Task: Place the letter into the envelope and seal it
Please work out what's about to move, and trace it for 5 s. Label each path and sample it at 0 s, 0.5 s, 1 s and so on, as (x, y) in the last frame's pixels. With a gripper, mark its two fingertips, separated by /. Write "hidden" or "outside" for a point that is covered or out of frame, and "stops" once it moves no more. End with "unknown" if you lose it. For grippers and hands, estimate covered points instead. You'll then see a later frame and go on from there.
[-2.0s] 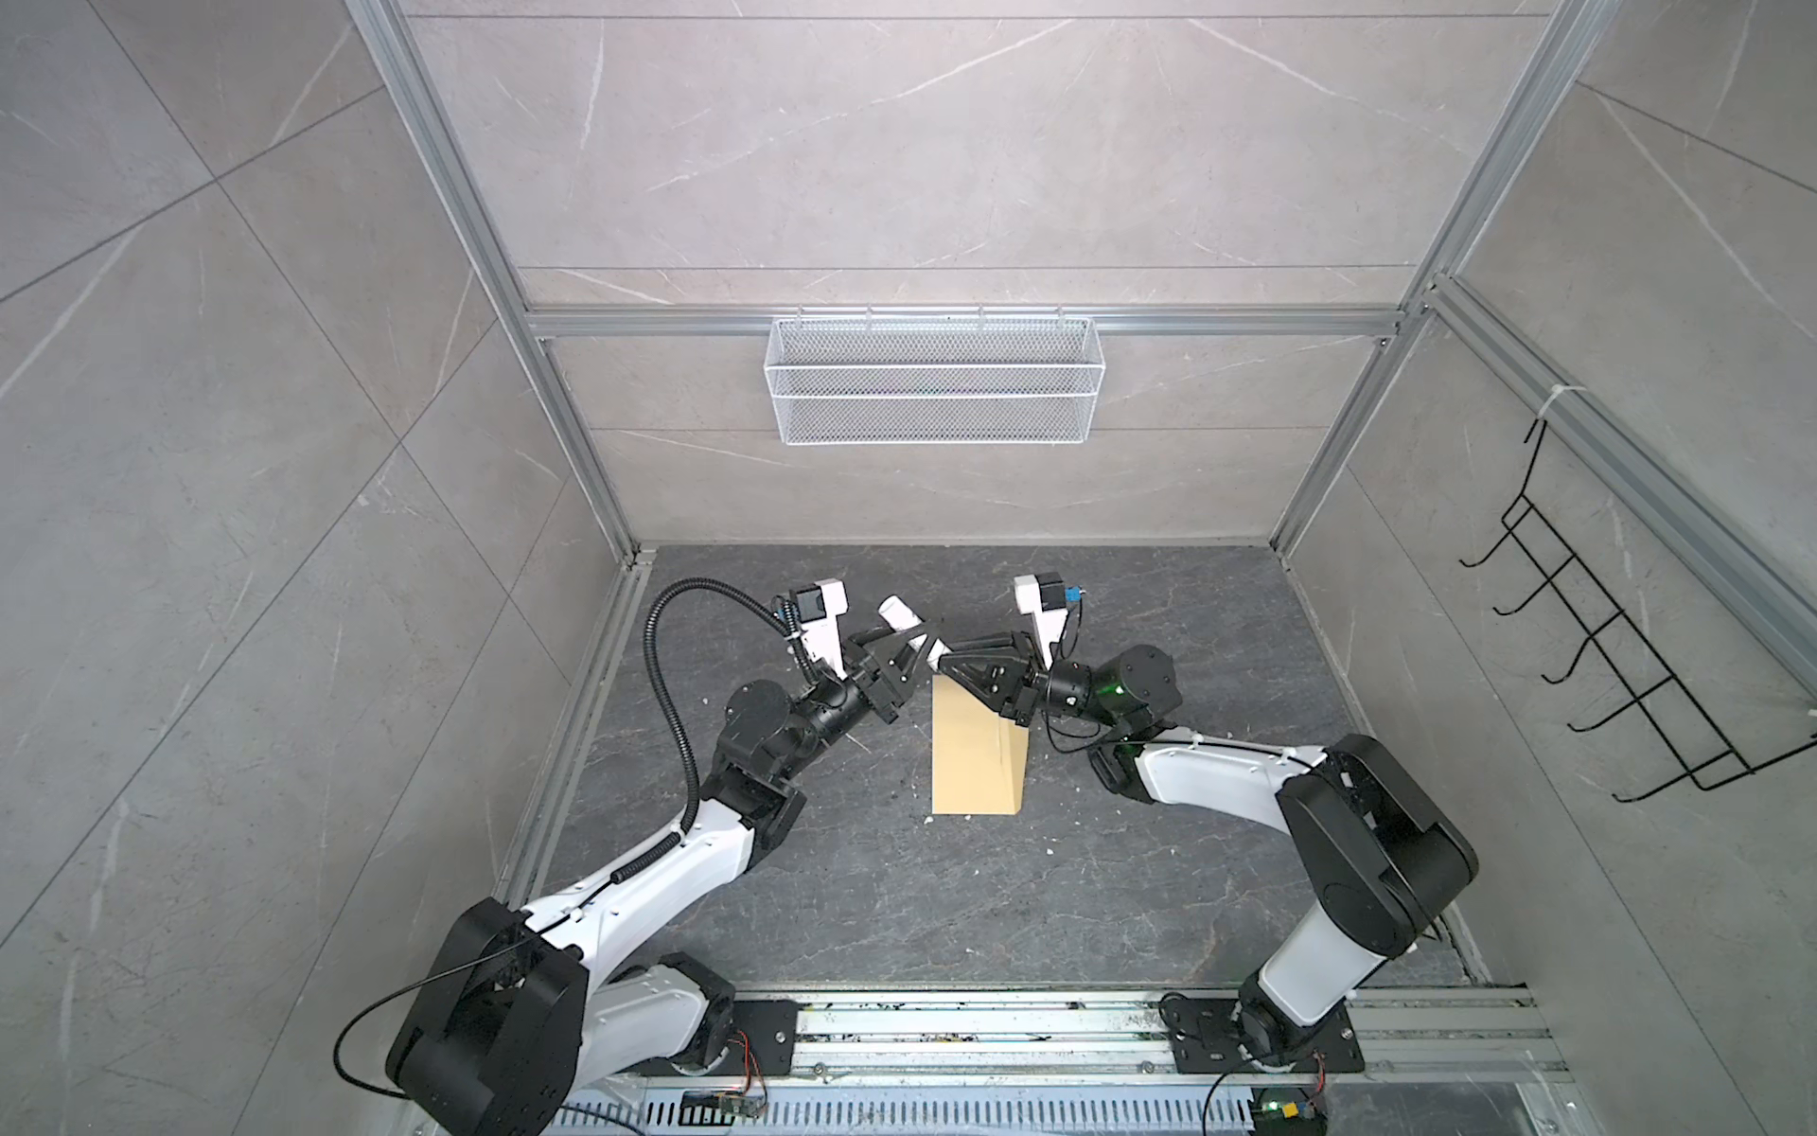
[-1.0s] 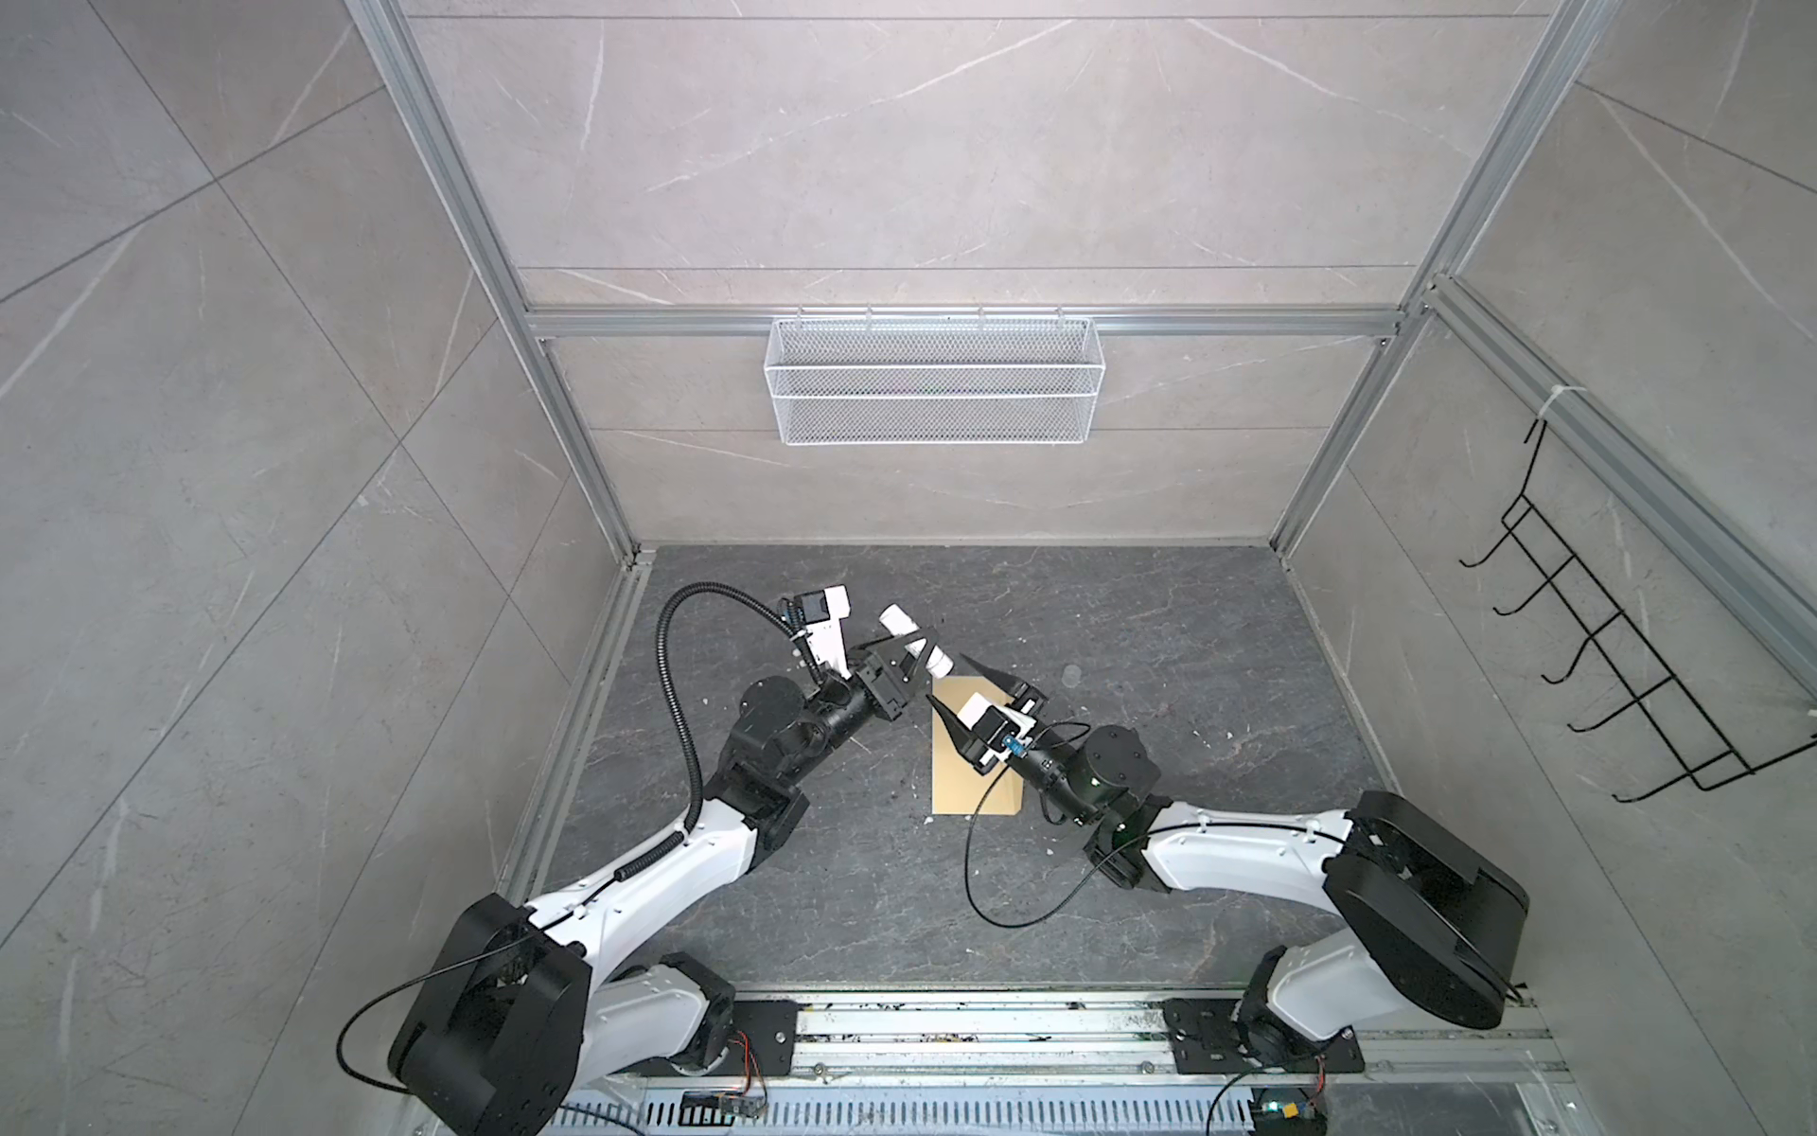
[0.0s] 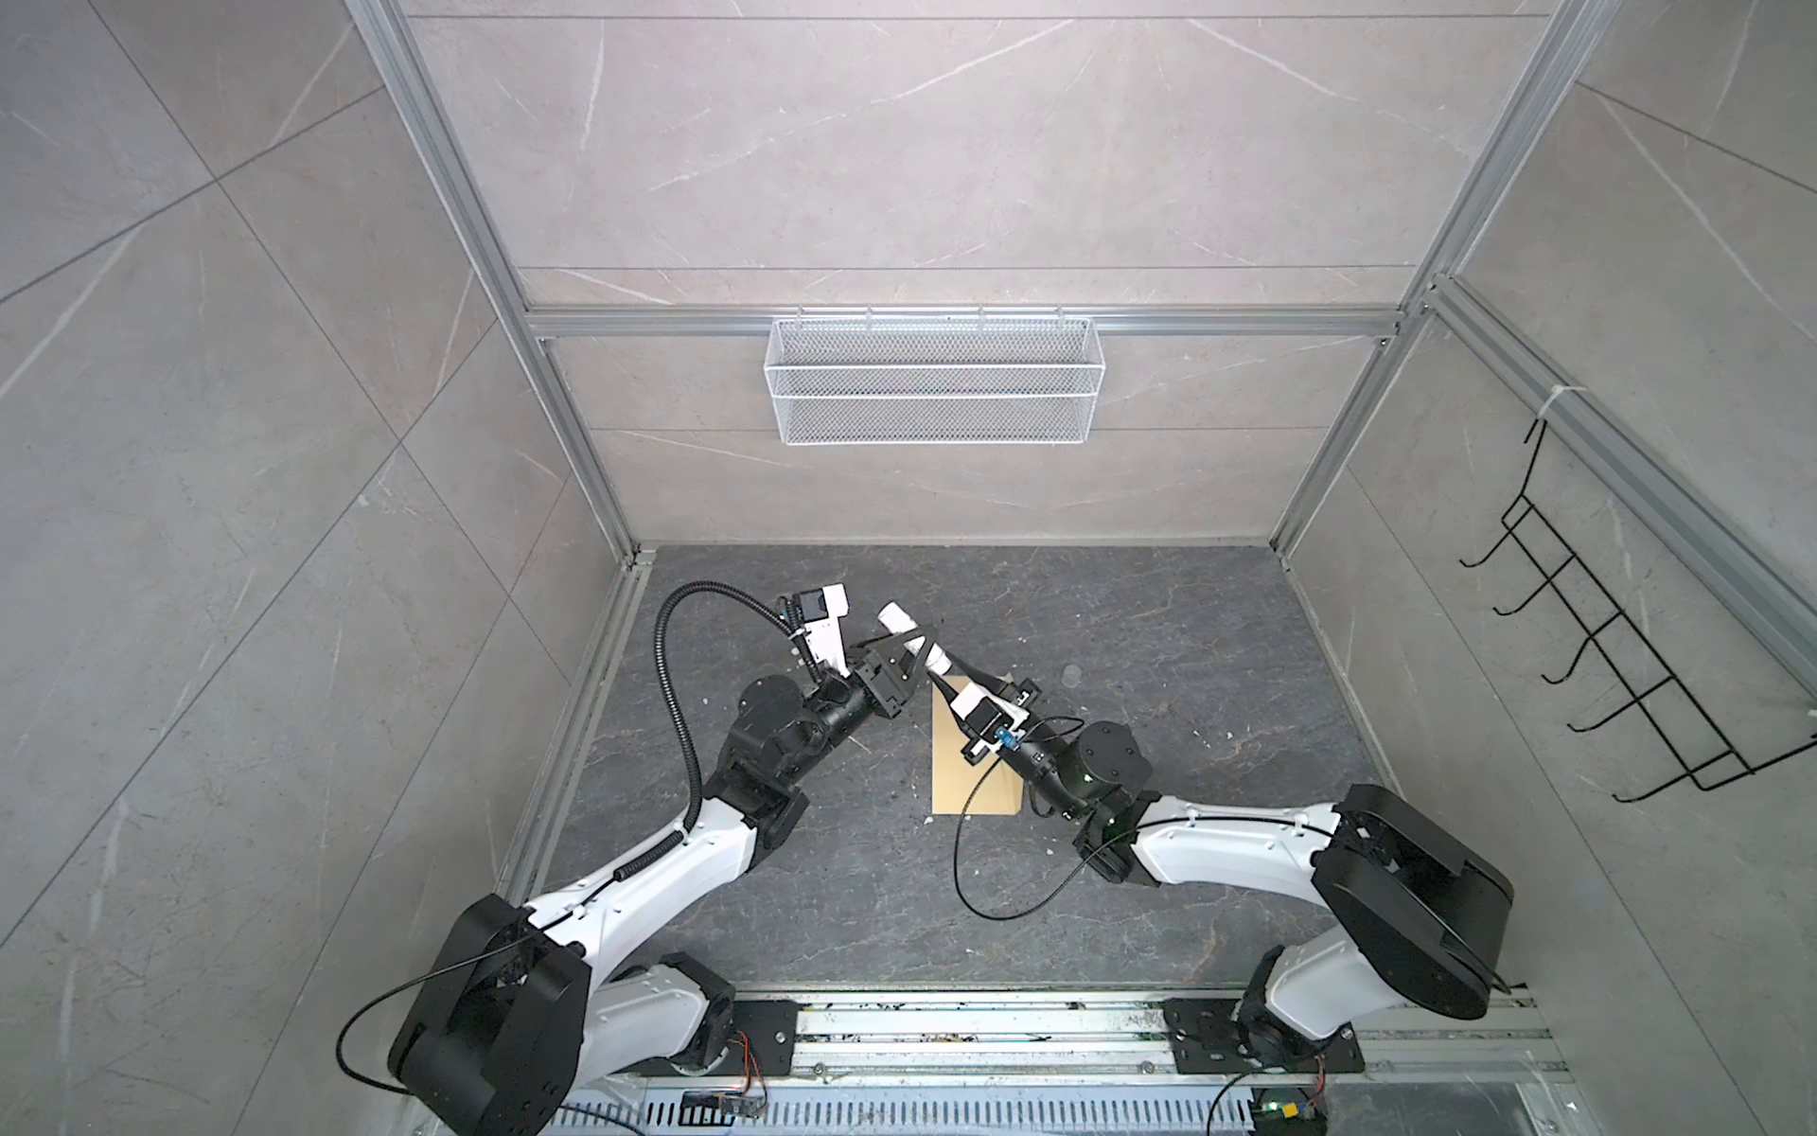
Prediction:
right gripper: (934, 670)/(945, 659) (933, 683)/(954, 656) (932, 697)/(962, 653) (931, 710)/(971, 650) (936, 686)/(960, 652) (940, 666)/(951, 652) (941, 659)/(951, 646) (942, 652)/(951, 640) (941, 657)/(953, 640) (932, 691)/(962, 646) (945, 671)/(962, 649)

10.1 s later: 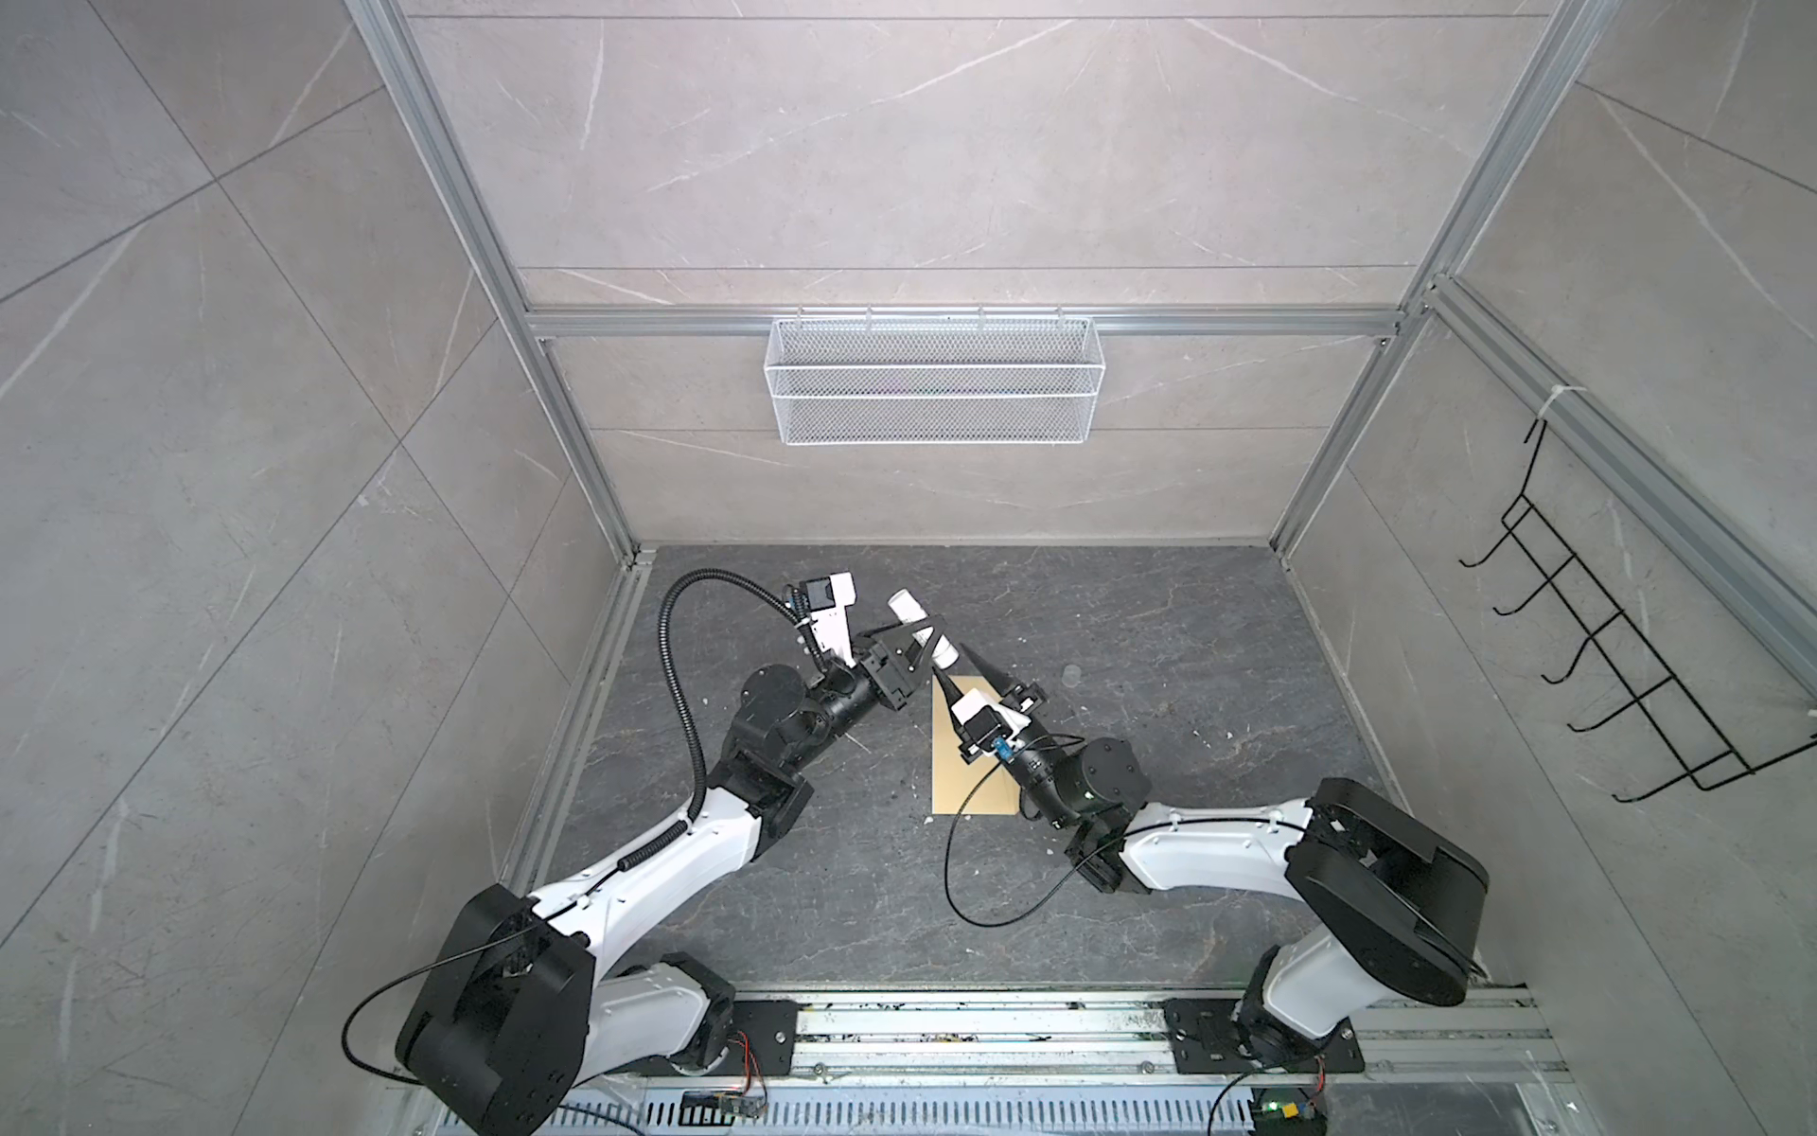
right gripper: (934, 667)/(960, 645) (937, 662)/(949, 647) (935, 650)/(948, 633) (961, 616)/(975, 603) (945, 671)/(985, 627) (933, 676)/(962, 642) (936, 665)/(952, 646) (946, 641)/(959, 627) (942, 655)/(968, 627) (924, 678)/(962, 642) (928, 666)/(958, 641)

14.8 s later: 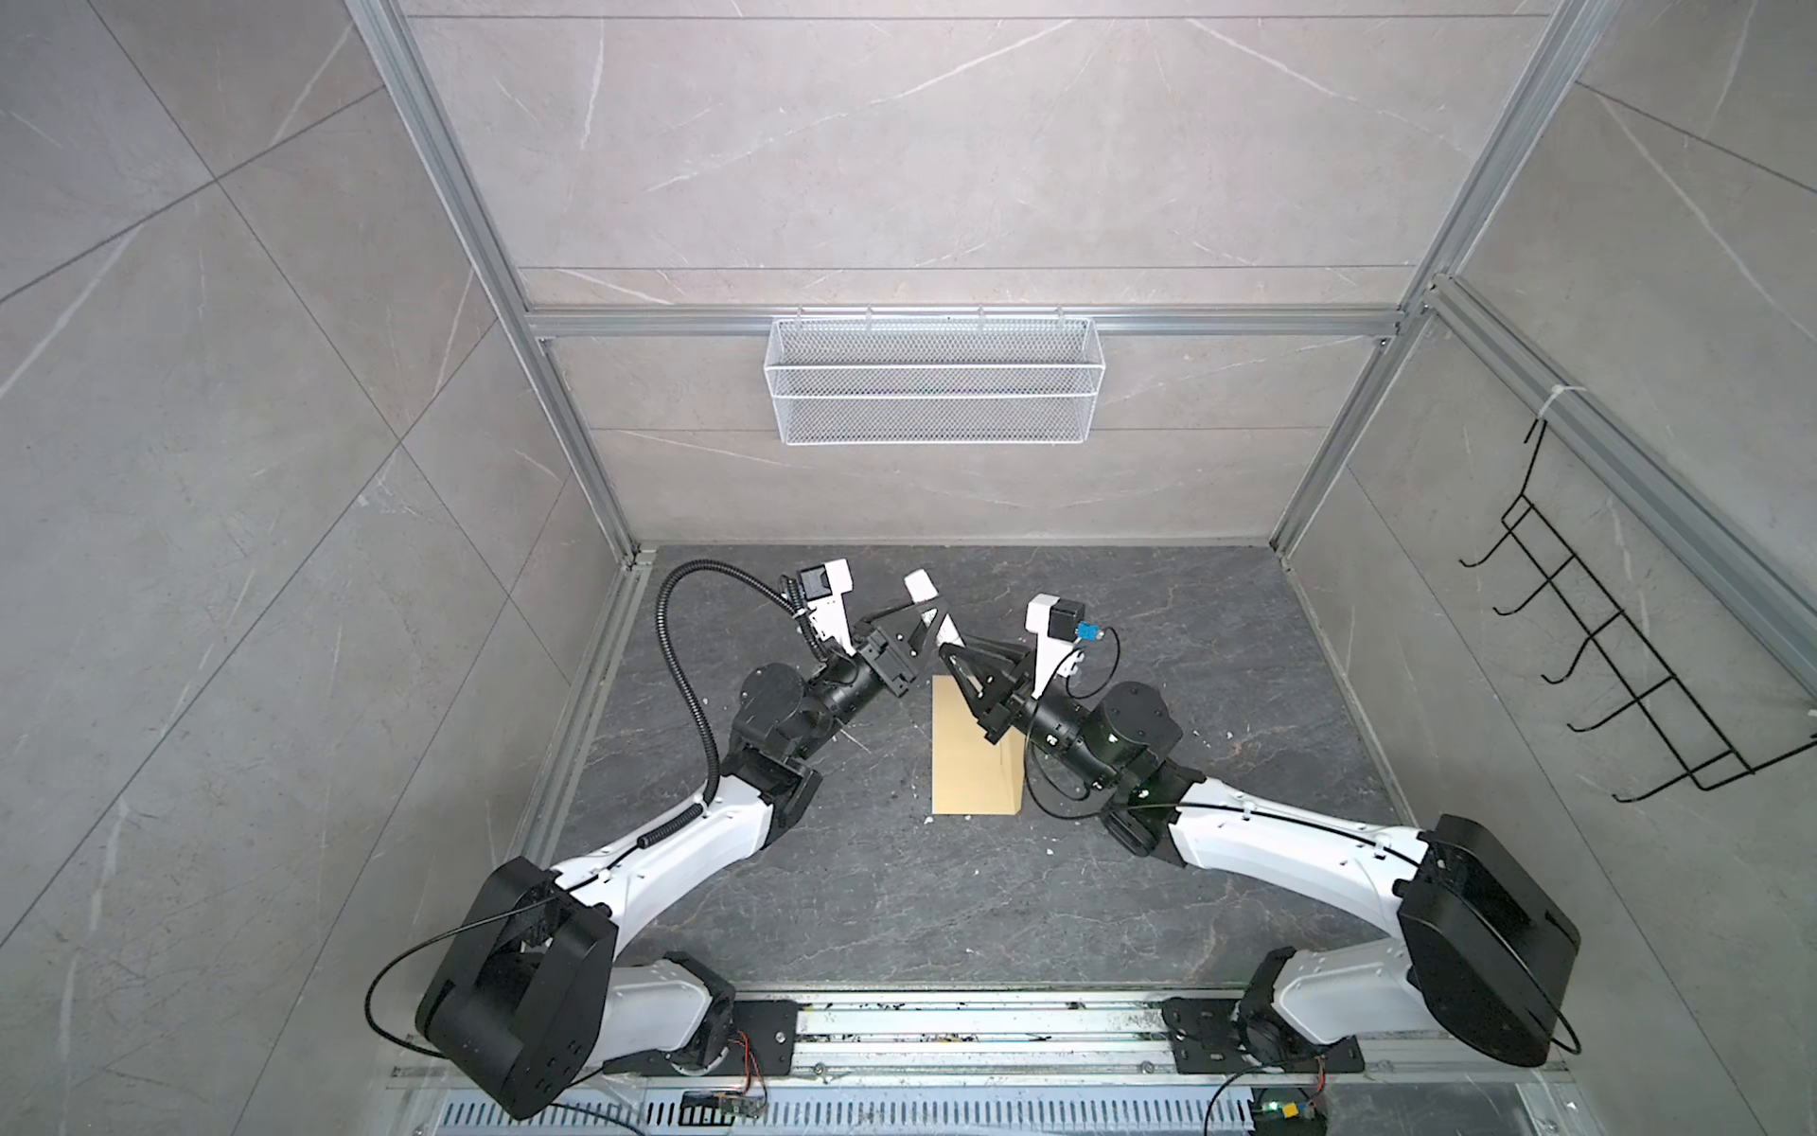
white glue stick: (934, 611) (932, 636) (935, 654) (940, 665) (940, 665) (936, 666) (924, 671) (903, 693) (900, 704) (897, 699) (902, 679)
brown paper envelope: (980, 747) (980, 747) (980, 747) (980, 747) (980, 747) (980, 727) (980, 701) (974, 713) (985, 778) stops
left gripper: (940, 599)/(940, 613) (942, 629)/(946, 641) (946, 649)/(951, 659) (952, 662)/(954, 670) (954, 662)/(957, 670) (950, 662)/(953, 670) (939, 664)/(943, 673) (920, 684)/(926, 693) (917, 696)/(920, 704) (911, 687)/(917, 696) (915, 665)/(920, 675)
right gripper: (943, 650)/(960, 639) (960, 646)/(1000, 611) (983, 658)/(1015, 634) (1005, 677)/(1016, 678) (1005, 699)/(1016, 701) (1017, 695)/(1027, 701) (1020, 697)/(1031, 699) (988, 736)/(1008, 727) (1005, 795)/(1022, 778) (1039, 761)/(1053, 741) (1066, 744)/(1100, 734)

